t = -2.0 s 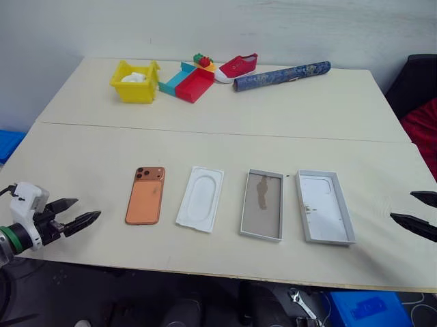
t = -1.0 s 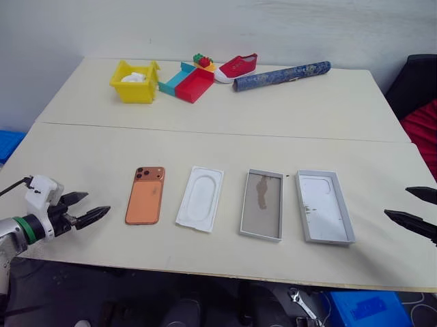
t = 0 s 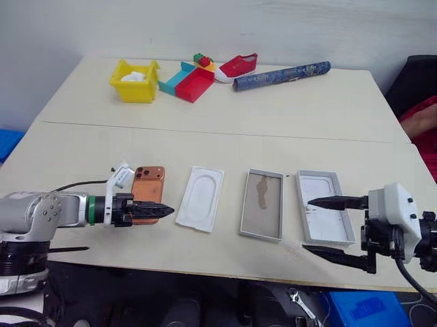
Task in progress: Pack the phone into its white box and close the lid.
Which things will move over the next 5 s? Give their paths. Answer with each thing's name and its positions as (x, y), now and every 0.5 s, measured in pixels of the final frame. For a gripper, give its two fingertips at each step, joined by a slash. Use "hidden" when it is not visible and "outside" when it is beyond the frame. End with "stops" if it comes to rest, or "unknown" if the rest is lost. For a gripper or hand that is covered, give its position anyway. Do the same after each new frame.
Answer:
white moulded insert tray: (200, 199) (197, 197) (198, 196) (200, 196) (205, 196) (210, 197) (211, 197) (214, 194) (207, 185) (199, 182) (218, 196)
white box base with grey interior: (262, 205) (262, 205) (262, 205) (262, 205) (262, 205) (262, 205) (262, 205) (262, 205) (262, 205) (262, 208) (261, 214)
left gripper: (175, 211)/(168, 212) (190, 211)/(180, 214) (185, 202)/(174, 206) (188, 205)/(178, 208) (196, 207)/(188, 210) (196, 207)/(190, 209) (203, 213)/(194, 215) (214, 213)/(207, 216) (201, 208)/(197, 210) (188, 206)/(183, 209) (204, 220)/(199, 222)
right gripper: (302, 246)/(307, 202) (294, 256)/(300, 213) (296, 260)/(305, 216) (295, 256)/(304, 213) (294, 257)/(303, 214) (293, 256)/(302, 213) (290, 253)/(300, 211) (289, 253)/(299, 211) (277, 249)/(286, 212) (257, 245)/(262, 225) (256, 250)/(256, 246)

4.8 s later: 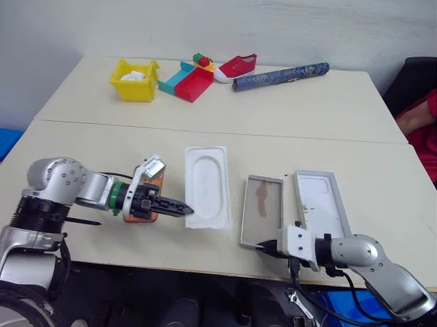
white moulded insert tray: (207, 187) (234, 210) (246, 211) (257, 212) (264, 213) (264, 214) (265, 216) (265, 216) (262, 215) (262, 214) (267, 214)
left gripper: (194, 212)/(189, 214) (219, 232)/(214, 233) (232, 232)/(227, 232) (244, 231)/(240, 231) (252, 229)/(245, 227) (236, 217)/(233, 206) (222, 198)/(223, 191) (219, 196)/(219, 193) (178, 191)/(176, 188) (130, 201)/(126, 201) (138, 202)/(132, 205)
right gripper: (255, 248)/(256, 245) (256, 253)/(257, 249) (271, 254)/(277, 236) (286, 254)/(298, 223) (290, 252)/(304, 214) (278, 233)/(289, 205) (262, 211)/(264, 203) (258, 210)/(259, 206) (244, 201)/(244, 199) (209, 200)/(210, 198) (187, 207)/(188, 205)

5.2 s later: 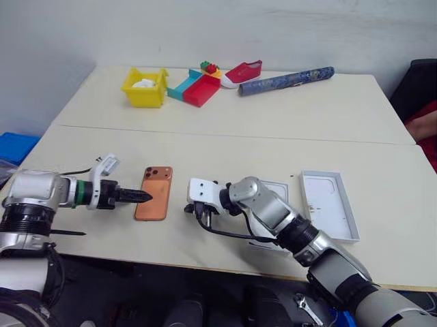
orange phone: (154, 193) (175, 194) (180, 194) (173, 196) (167, 197) (163, 198) (159, 199) (168, 197) (172, 194) (169, 193) (164, 192)
white moulded insert tray: (269, 215) (271, 217) (272, 219) (265, 217) (258, 215) (255, 215) (251, 214) (258, 217) (265, 219) (264, 219) (261, 219)
white box base with grey interior: (269, 217) (271, 219) (272, 221) (265, 219) (258, 217) (255, 217) (251, 216) (258, 219) (265, 222) (264, 221) (261, 221)
white box lid with orange phone picture: (329, 206) (330, 208) (332, 211) (323, 208) (315, 204) (312, 203) (308, 202) (317, 207) (324, 211) (324, 211) (320, 208)
left gripper: (153, 198)/(147, 200) (175, 198)/(167, 201) (178, 195)/(167, 200) (172, 197)/(160, 201) (165, 200)/(153, 201) (161, 201)/(149, 202) (148, 202)/(138, 203) (157, 200)/(149, 202) (179, 201)/(167, 203) (185, 202)/(173, 205) (173, 210)/(167, 212)
right gripper: (184, 210)/(184, 208) (187, 202)/(188, 200) (195, 198)/(195, 196) (192, 199)/(193, 197) (190, 200)/(190, 198) (189, 200)/(190, 198) stops

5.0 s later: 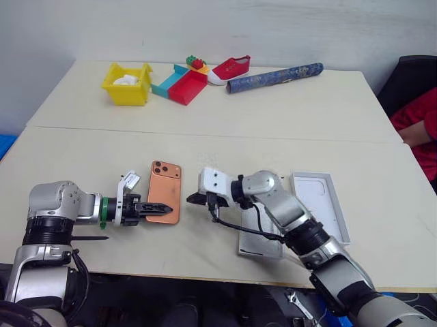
orange phone: (164, 192) (203, 193) (249, 209) (270, 214) (276, 218) (270, 219) (276, 214) (283, 219) (280, 219) (280, 220) (276, 218)
white moulded insert tray: (261, 219) (270, 223) (270, 221) (277, 223) (277, 223) (276, 223) (276, 221) (280, 220) (280, 220) (280, 220) (277, 219)
white box base with grey interior: (261, 221) (270, 224) (270, 222) (277, 224) (277, 224) (276, 224) (276, 223) (280, 222) (280, 221) stops
white box lid with orange phone picture: (320, 208) (333, 214) (333, 213) (339, 216) (340, 217) (338, 215) (338, 215) (337, 215) (334, 213) (334, 213) (321, 206)
left gripper: (173, 210)/(167, 212) (210, 217)/(203, 219) (255, 232)/(248, 234) (276, 236)/(269, 236) (289, 237)/(278, 238) (289, 244)/(274, 243) (295, 243)/(280, 243) (276, 243)/(268, 234) (251, 221)/(247, 198) (234, 213)/(236, 179) (236, 206)/(236, 173)
right gripper: (186, 200)/(186, 198) (245, 205)/(253, 174) (309, 235)/(330, 200) (308, 232)/(335, 201) (309, 234)/(337, 204) (305, 233)/(333, 203) (301, 232)/(329, 202) (300, 231)/(328, 203) (301, 226)/(328, 205) (298, 212)/(322, 210) (303, 210)/(310, 208)

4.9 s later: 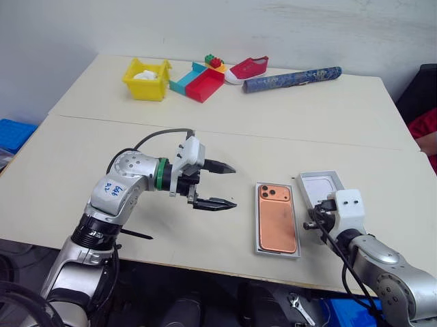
orange phone: (276, 218) (276, 218) (276, 218) (276, 218) (276, 218) (279, 219) (281, 219) (285, 221) hidden hidden hidden
white box base with grey interior: (277, 220) (277, 220) (277, 220) (277, 220) (277, 220) (279, 220) (281, 221) (286, 223) (287, 224) (286, 223) (283, 223)
white box lid with orange phone picture: (329, 207) (290, 202) (252, 187) (246, 202) (250, 209) (268, 214) (276, 216) (281, 218) stops
left gripper: (237, 205)/(236, 171) (234, 212)/(233, 179) (226, 208)/(225, 177) (231, 199)/(230, 192) (241, 202)/(240, 200) (262, 207)/(261, 205) (268, 200)/(267, 198) (238, 207)/(237, 205) (257, 203)/(256, 201) (273, 205)/(272, 203) (265, 208)/(265, 202)
right gripper: (309, 211)/(315, 208) (282, 206)/(288, 206) (247, 181)/(251, 185) (241, 195)/(246, 198) (248, 205)/(253, 207) (286, 237)/(291, 233) (294, 270)/(295, 267) (285, 265)/(286, 262) (285, 266)/(287, 263) (287, 254)/(289, 251) (297, 241)/(300, 234)

